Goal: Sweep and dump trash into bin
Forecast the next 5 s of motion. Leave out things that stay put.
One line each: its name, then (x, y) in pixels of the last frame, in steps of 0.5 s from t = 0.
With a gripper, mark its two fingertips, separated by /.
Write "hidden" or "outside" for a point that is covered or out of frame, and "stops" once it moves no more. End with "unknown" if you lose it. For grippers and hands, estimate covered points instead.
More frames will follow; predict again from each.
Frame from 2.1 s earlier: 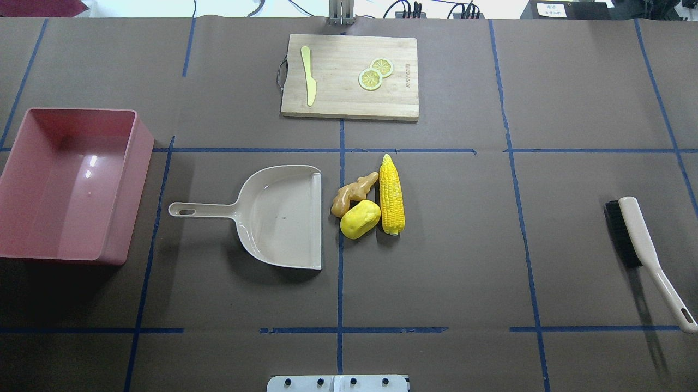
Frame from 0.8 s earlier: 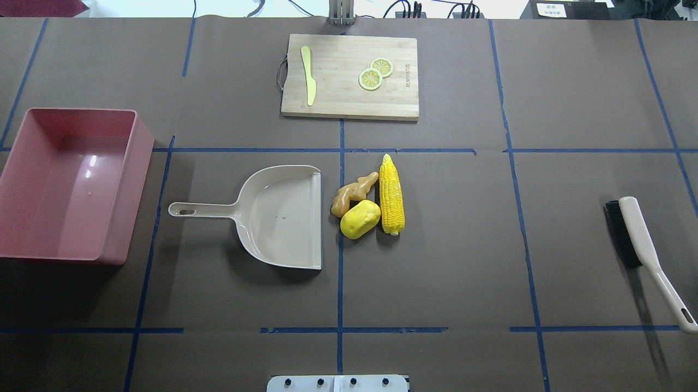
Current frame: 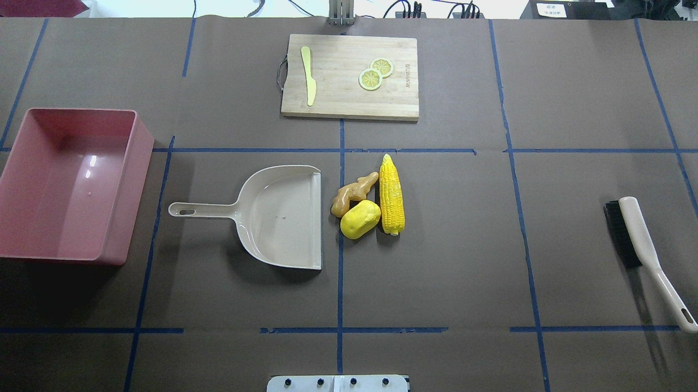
beige dustpan: (266, 216) (266, 216) (266, 216) (266, 216) (266, 216) (266, 216) (266, 216) (266, 216) (266, 215) (268, 208) (271, 201)
white brush with black bristles: (646, 253) (646, 253) (646, 253) (646, 253) (644, 253) (636, 253) (610, 244) (571, 232) (528, 225) (490, 219) (460, 216)
robot's left gripper: outside outside (66, 144)/(83, 171) (119, 156)/(133, 186) (142, 162)/(154, 195) (178, 187)/(184, 223) (198, 197)/(199, 237) (209, 205)/(210, 244) (213, 215)/(214, 240) (218, 202)/(218, 216) (220, 197)/(219, 211)
robot's right gripper: outside (694, 248)/outside (676, 266)/outside (639, 279)/(675, 276) (631, 290)/(669, 286) (637, 287)/(649, 285) (618, 280)/(628, 278) (574, 264)/(584, 262) (528, 258)/(538, 256) (488, 251)/(498, 249) (460, 250)/(471, 248)

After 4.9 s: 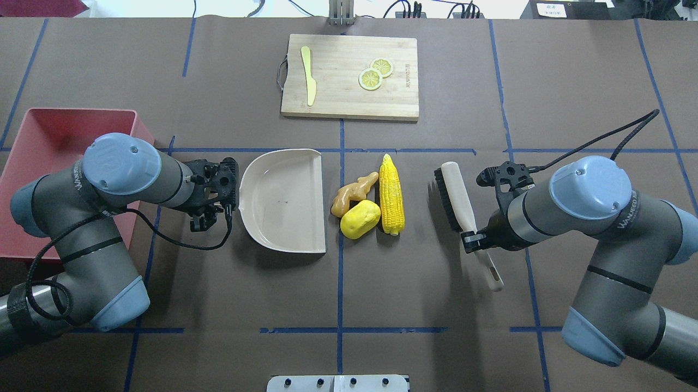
beige dustpan: (269, 201) (276, 201) (292, 203) (319, 203) (332, 202) (338, 198) (342, 194) (344, 190) (343, 180) (339, 163) (302, 147)
white brush with black bristles: (465, 216) (444, 219) (421, 218) (390, 212) (376, 207) (374, 207) (378, 207) (385, 208) (421, 206) (495, 199) (565, 197)
yellow corn cob: (392, 196) (392, 196) (392, 196) (369, 187) (348, 181) (350, 176) (352, 175) (357, 175) (359, 166) (357, 147) (323, 131)
brown ginger root: (353, 193) (353, 193) (359, 189) (357, 168) (346, 160) (345, 156) (348, 154) (350, 154) (348, 148) (342, 132) (306, 118)
yellow lumpy potato: (360, 219) (360, 219) (362, 221) (351, 235) (340, 233) (341, 227) (346, 224) (351, 221) (354, 211) (354, 193) (322, 175)
robot's left gripper: (219, 197)/(219, 211) (224, 195)/(224, 209) (240, 197)/(239, 211) (262, 197)/(262, 211) (272, 197)/(272, 211) (280, 195)/(281, 209) (286, 194)/(287, 208) (288, 193)/(290, 207) (290, 190)/(292, 203) (294, 178)/(298, 191) (252, 163)/(257, 176)
robot's right gripper: (465, 249)/(476, 247) (443, 253)/(454, 251) (417, 251)/(428, 250) (381, 242)/(392, 242) (365, 238)/(376, 238) (363, 238)/(374, 238) (364, 242)/(376, 242) (368, 245)/(380, 246) (392, 248)/(405, 249) (483, 242)/(496, 244) (551, 241)/(565, 242)

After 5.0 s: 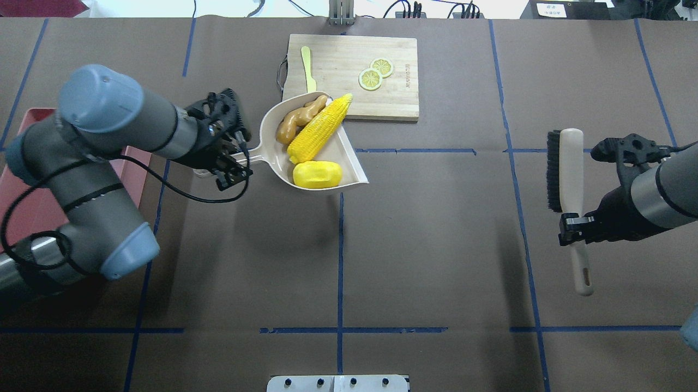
beige dustpan: (297, 146) (216, 131) (111, 117) (16, 114) (0, 111) (0, 124) (1, 117) (2, 87) (7, 78) (37, 87) (130, 141)
white brush with black bristles: (570, 197) (586, 196) stops
yellow corn cob: (318, 130) (238, 115) (142, 101) (45, 99) (25, 101) (60, 143) (80, 174) (50, 181) stops
brown ginger root: (301, 118) (225, 102) (132, 86) (36, 79) (16, 74) (68, 119) (116, 154) (110, 162) stops
yellow lumpy potato: (317, 174) (232, 159) (131, 149) (31, 151) (9, 152) (7, 165) (19, 179) (57, 201) (95, 230) (93, 233) hidden
robot's left gripper: (246, 162)/(251, 175) (159, 148)/(162, 162) (50, 130)/(51, 145) outside outside outside outside outside outside outside (141, 132)/(138, 147)
robot's right gripper: (556, 241)/(569, 242) (584, 240)/(597, 239) (584, 238)/(596, 238) stops

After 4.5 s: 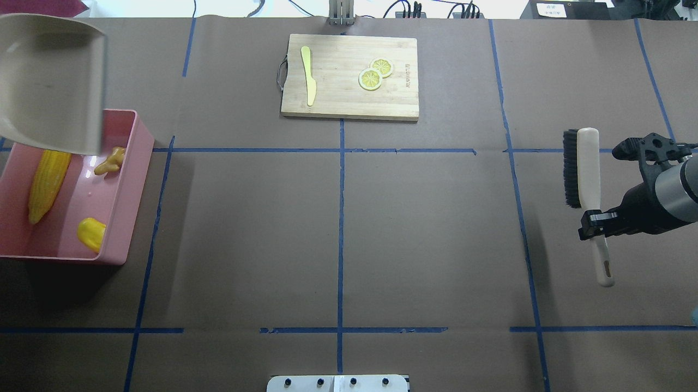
beige dustpan: (33, 85) (126, 138) (219, 191) (270, 218) (277, 216) (284, 214) stops
white brush with black bristles: (588, 193) (587, 193) (586, 194) (585, 194) (585, 193) (584, 193) (583, 193) (610, 203) (642, 215) (645, 230) (628, 232)
robot's left gripper: outside (136, 128)/(134, 144) (202, 186)/(199, 200) (234, 204)/(231, 218) (243, 207)/(241, 221) (241, 200)/(239, 214) (238, 196)/(236, 212) (231, 167)/(227, 204) (170, 129)/(170, 173) (76, 99)/(84, 143) (46, 90)/(57, 135)
robot's right gripper: (579, 236)/(591, 236) (579, 237)/(591, 237) (578, 237)/(590, 237) (577, 236)/(589, 235) (575, 234)/(588, 234) (575, 234)/(587, 234) (575, 235)/(587, 234) (582, 236)/(594, 235) (637, 255)/(650, 254) (643, 272)/(655, 272) (627, 267)/(638, 266)

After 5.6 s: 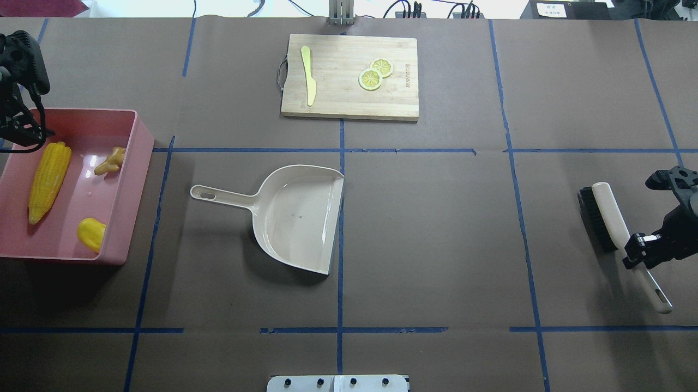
robot's left gripper: (38, 89)/(50, 134) (7, 79)/(21, 124) outside outside outside outside outside outside outside outside outside
robot's right gripper: (624, 266)/(642, 266) (649, 230)/(691, 232) outside outside outside outside outside outside outside outside outside

